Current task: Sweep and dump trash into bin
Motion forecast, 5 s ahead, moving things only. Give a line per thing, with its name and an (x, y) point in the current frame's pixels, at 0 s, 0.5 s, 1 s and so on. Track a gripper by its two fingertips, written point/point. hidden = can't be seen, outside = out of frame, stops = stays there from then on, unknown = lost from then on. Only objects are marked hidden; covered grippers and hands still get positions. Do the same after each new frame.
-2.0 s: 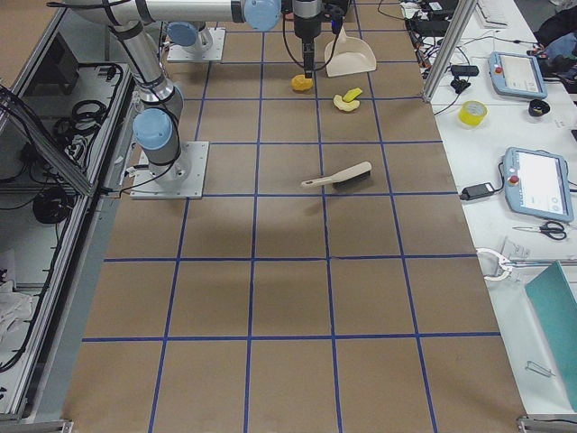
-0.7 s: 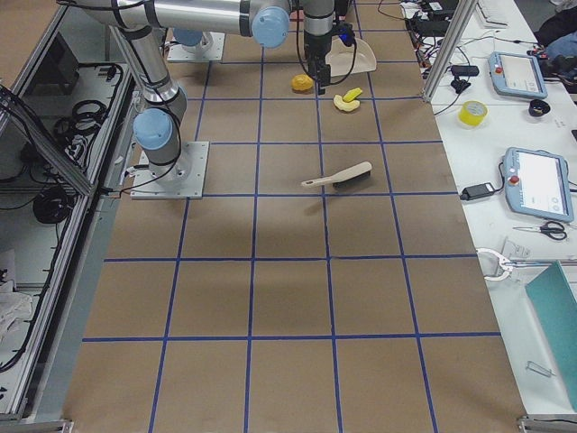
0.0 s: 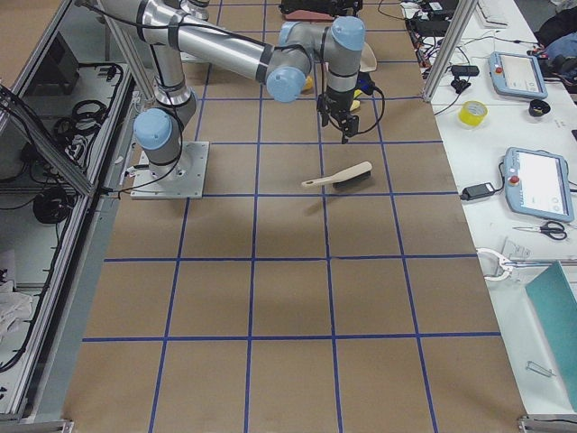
beige hand brush with black bristles: (342, 178) (342, 178) (342, 178) (342, 178) (342, 178) (342, 177) (343, 175) (344, 172) (345, 167) (344, 146) (344, 126)
robot's left gripper: (353, 23)/(336, 27) (353, 34)/(336, 37) (351, 39)/(334, 41) (349, 43)/(334, 45) (346, 46)/(335, 48) (341, 48)/(339, 48) stops
robot's right gripper: (326, 128)/(344, 144) (327, 149)/(345, 165) (318, 165)/(336, 180) (313, 172)/(331, 187) (310, 175)/(326, 189) (309, 182)/(322, 195) (310, 185)/(318, 193) (311, 185)/(316, 191) (315, 175)/(319, 180) (318, 147)/(320, 153) (315, 124)/(316, 129)

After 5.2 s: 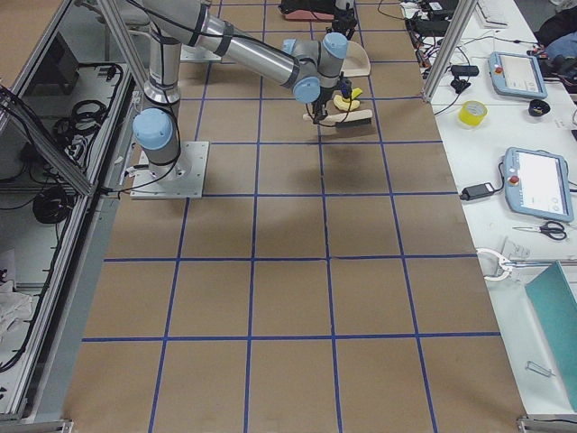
beige hand brush with black bristles: (343, 118) (343, 105) (343, 91) (343, 78) (342, 67) (342, 64) (340, 71) (324, 77) (306, 84) (296, 86) (292, 85)
beige dustpan: (344, 57) (344, 57) (344, 57) (344, 57) (344, 57) (343, 56) (332, 55) (323, 55) (314, 56) (309, 56) (308, 56)
yellow sponge piece: (352, 94) (350, 85) (347, 76) (345, 67) (345, 57) (343, 52) (333, 52) (324, 52) (315, 52) (311, 52) (310, 52)
pale curved peel piece: (345, 105) hidden hidden hidden hidden (337, 60) (328, 60) (319, 60) (310, 60) (306, 60) (304, 60)
robot's left gripper: (338, 50)/(336, 50) (338, 49)/(336, 49) (338, 49)/(336, 49) (338, 49)/(336, 49) (338, 49)/(336, 49) (338, 48)/(336, 48) (330, 47)/(328, 47) (319, 47)/(317, 47) (309, 48)/(307, 48) stops
robot's right gripper: (314, 118)/(315, 123) (314, 106)/(315, 110) (314, 91)/(314, 95) (312, 72)/(312, 76) (312, 59)/(311, 63) (311, 55)/(311, 59) (311, 63)/(311, 67) (297, 68)/(296, 72) (278, 77)/(276, 81) (266, 75)/(264, 79) (264, 75)/(263, 79)

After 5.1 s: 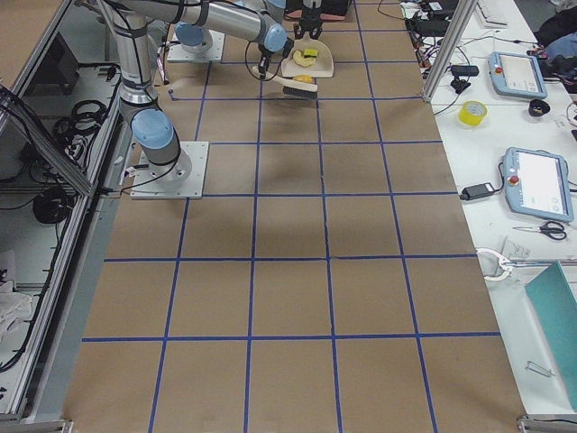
beige hand brush with black bristles: (292, 85) (297, 75) (302, 65) (309, 60) (321, 70) (334, 80) (348, 103) (358, 134) (362, 157) (362, 166) (360, 171)
beige dustpan: (307, 56) (307, 56) (307, 56) (308, 55) (313, 50) (317, 44) (314, 23) hidden hidden hidden hidden
orange lumpy food piece: (303, 82) hidden hidden hidden hidden (325, 50) hidden hidden hidden hidden hidden
robot's left gripper: (306, 48)/(304, 48) (305, 49)/(303, 48) (304, 49)/(302, 49) (306, 48)/(304, 48) (306, 48)/(304, 47) (310, 42)/(308, 42) (317, 22)/(315, 22) outside outside outside outside
robot's right gripper: (265, 75)/(263, 79) (269, 72)/(267, 76) (277, 58)/(275, 62) (281, 47)/(279, 51) (283, 53)/(282, 57) (298, 64)/(297, 69) (316, 97)/(316, 102) (322, 130)/(323, 135) (326, 157)/(326, 163) (328, 161)/(328, 168) (325, 164)/(325, 170)

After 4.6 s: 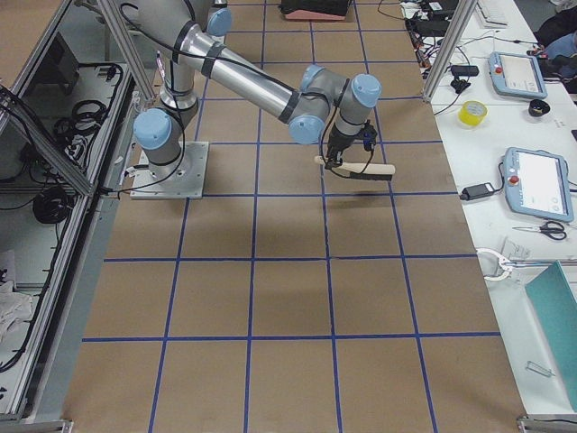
beige hand brush with black bristles: (362, 169) (359, 172) (357, 175) (355, 177) (351, 179) stops
beige dustpan: hidden hidden hidden hidden hidden hidden (340, 19) (343, 33) (345, 46) (346, 53) (345, 54)
robot's left gripper: outside outside outside outside outside outside (337, 16)/(336, 16) (341, 36)/(339, 36) (341, 42)/(339, 42) (343, 43)/(337, 43) (346, 37)/(338, 38)
robot's right gripper: (327, 162)/(327, 168) (324, 165)/(325, 171) (324, 168)/(324, 174) (322, 170)/(322, 176) (325, 166)/(325, 180) (330, 155)/(331, 176) (344, 115)/(346, 134) (336, 76)/(339, 93) (328, 66)/(331, 83) (317, 63)/(319, 81) (316, 63)/(318, 81)

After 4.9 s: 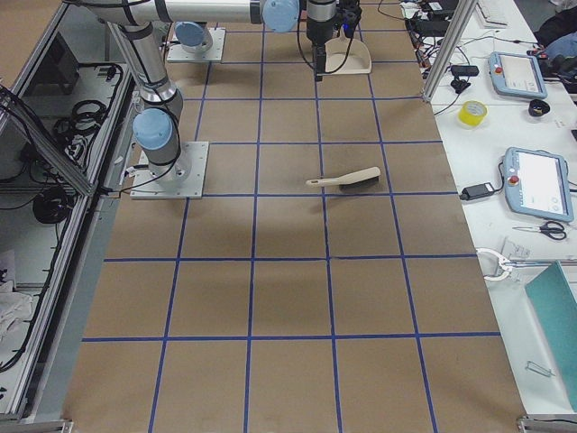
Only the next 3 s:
robot's left gripper: (346, 39)/(338, 40) (343, 26)/(335, 28) (331, 1)/(322, 7) outside outside stops

